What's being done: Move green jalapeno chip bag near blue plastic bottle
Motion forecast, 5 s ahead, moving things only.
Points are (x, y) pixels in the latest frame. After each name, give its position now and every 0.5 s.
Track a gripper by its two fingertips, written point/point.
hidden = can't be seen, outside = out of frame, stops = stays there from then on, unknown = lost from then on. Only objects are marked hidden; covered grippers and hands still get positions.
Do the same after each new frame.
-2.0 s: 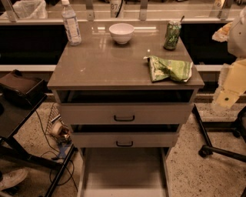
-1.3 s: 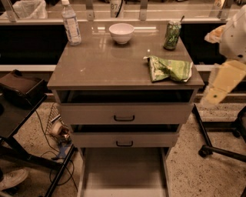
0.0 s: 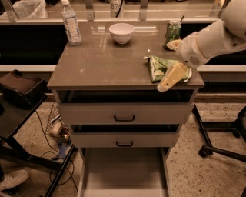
green jalapeno chip bag: (170, 69) (170, 69) (170, 69) (172, 68) (178, 63) (176, 61) (173, 58) (159, 46) (145, 40) (131, 38) (117, 36)
robot gripper with yellow fingers: (160, 90)/(168, 45) (161, 78)/(170, 38) (166, 75)/(176, 43) (172, 75)/(180, 52) (172, 69)/(175, 60) (171, 65)/(174, 58) (167, 62)/(170, 55) (153, 49)/(155, 41) (140, 43)/(142, 35) (128, 40)/(130, 32) (115, 38)/(118, 30)

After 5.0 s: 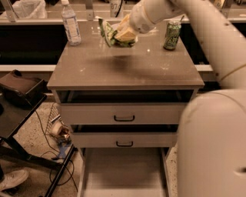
green jalapeno chip bag: (117, 36) (108, 34) (100, 35) (93, 35) (91, 36) (89, 48) (88, 51) stops
robot gripper with yellow fingers: (115, 38)/(118, 30) (106, 37)/(108, 28) (98, 37)/(100, 29) (91, 37)/(92, 30) (88, 38)/(90, 30) (88, 47)/(88, 28) (92, 57)/(90, 18) (95, 55)/(92, 13) (100, 45)/(98, 2) (117, 25)/(118, 0) outside

